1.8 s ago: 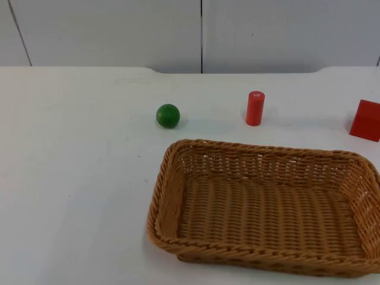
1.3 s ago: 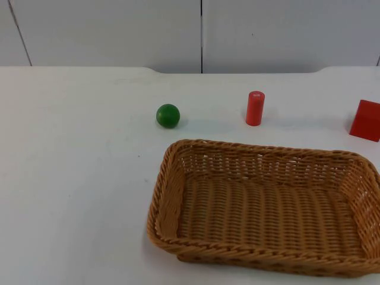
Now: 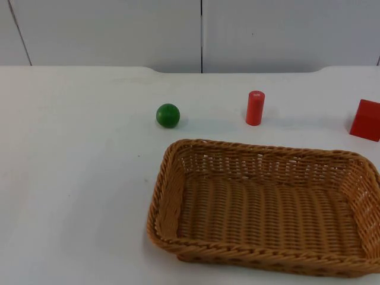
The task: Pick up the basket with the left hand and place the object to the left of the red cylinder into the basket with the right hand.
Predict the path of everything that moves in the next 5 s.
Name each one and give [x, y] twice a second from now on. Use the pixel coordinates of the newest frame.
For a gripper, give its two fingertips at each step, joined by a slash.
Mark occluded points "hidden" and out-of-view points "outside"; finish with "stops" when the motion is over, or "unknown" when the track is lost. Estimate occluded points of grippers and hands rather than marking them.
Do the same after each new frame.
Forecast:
brown wicker basket: [272, 208] [272, 208] [272, 208] [272, 208] [266, 203] [222, 191] [143, 189] [123, 197] [123, 196] [122, 205] [121, 210]
robot's left gripper: outside [45, 141]/[104, 136] [135, 165]/[189, 163] [158, 209]/[191, 209] [175, 206]/[182, 206] [120, 154]/[127, 153] [21, 192]/[29, 190] [10, 199]/[17, 196] [10, 199]/[17, 196] [9, 212]/[17, 209] [8, 214]/[15, 212]
robot's right gripper: outside outside outside outside outside outside outside outside [310, 72]/[359, 60] [199, 91]/[238, 73] [168, 113]/[203, 94]

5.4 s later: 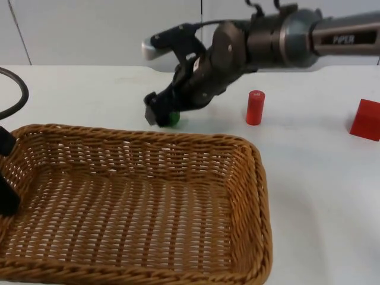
brown wicker basket: [119, 208] [119, 208] [119, 208] [118, 208] [117, 207] [117, 206] [117, 206] [134, 197] [160, 182] [194, 193] [211, 212]
green ball: [168, 116] [168, 95] hidden hidden [271, 47] [217, 128] [189, 206] [205, 210] [232, 213] [259, 233] [270, 249]
robot's left gripper: [7, 212]/[15, 209] [7, 212]/[15, 209] [7, 212]/[15, 209] [7, 212]/[15, 209] [7, 210]/[14, 207] [7, 210]/[14, 207] [7, 210]/[14, 207] [7, 209]/[14, 207] [23, 199]/[31, 196] [103, 204]/[110, 202] [112, 219]/[127, 214]
robot's right gripper: [154, 125]/[187, 106] [162, 123]/[178, 114] [177, 27]/[197, 18] outside [281, 53]/[304, 39] [189, 168]/[208, 144] [183, 222]/[200, 197] [175, 105]/[210, 69] outside outside outside

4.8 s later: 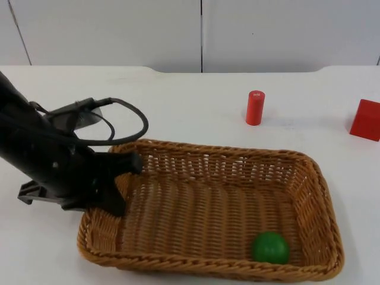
robot's left gripper: [116, 213]/[122, 211] [95, 216]/[137, 205] [14, 58]/[66, 46] outside outside outside stops

